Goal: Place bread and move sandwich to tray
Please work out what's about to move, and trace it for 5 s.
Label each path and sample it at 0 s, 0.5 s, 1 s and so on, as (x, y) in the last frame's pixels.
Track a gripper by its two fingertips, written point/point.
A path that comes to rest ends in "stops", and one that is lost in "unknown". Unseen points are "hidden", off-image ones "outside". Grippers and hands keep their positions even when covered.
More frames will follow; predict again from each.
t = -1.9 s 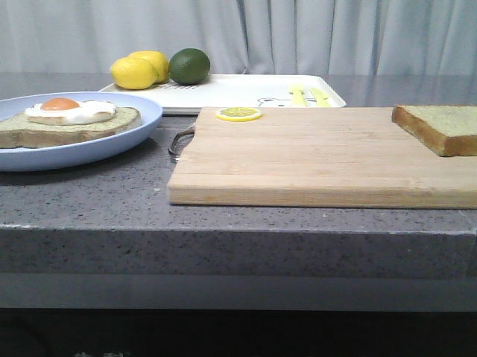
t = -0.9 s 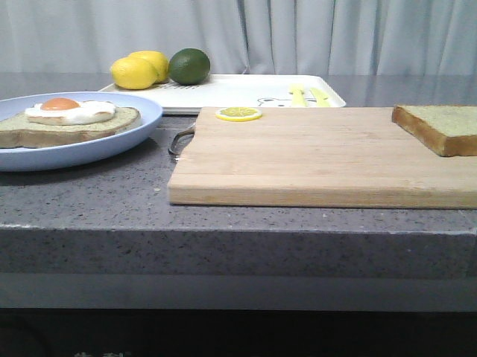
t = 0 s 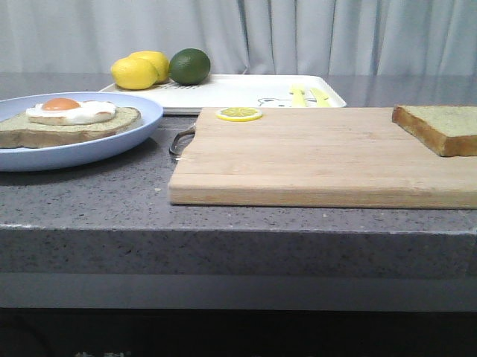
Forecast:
bread slice: (456, 129) (456, 129) (456, 129) (456, 129) (456, 129) (456, 129) (456, 129) (454, 128) (437, 88) (417, 15) (98, 10)

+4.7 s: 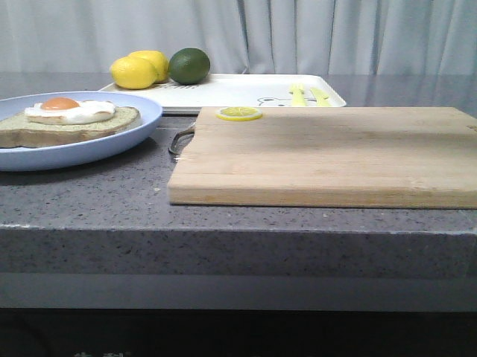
bread slice: hidden (97, 10) (24, 36) (36, 55) (48, 75) (57, 86) (65, 95) stops
robot's right gripper: outside outside outside/(92, 11) (103, 34)/(108, 43) (98, 36)/(110, 60) (126, 9)/(149, 41) outside outside outside stops

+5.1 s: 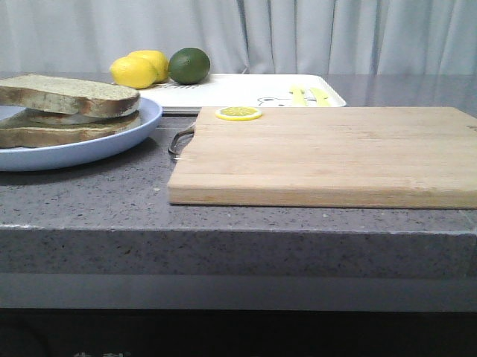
bread slice: (65, 95) (65, 95) (70, 91) (77, 85) (100, 0) (170, 5) (178, 48) (181, 62) stops
blue plate: (52, 131) (52, 131) (58, 127) (67, 121) (93, 18) (165, 36) (173, 74) (174, 87) stops
bread slice: (64, 129) (64, 129) (69, 125) (76, 120) (99, 16) (171, 33) (179, 71) (180, 84) stops
fried egg: (70, 112) (70, 112) (75, 109) (83, 105) (106, 2) (176, 21) (183, 63) (185, 76) stops
robot's left gripper: outside outside outside outside (7, 2)/outside (94, 35)/(95, 33) (107, 83)/(108, 81) (105, 80)/(117, 67) (78, 9)/outside outside outside

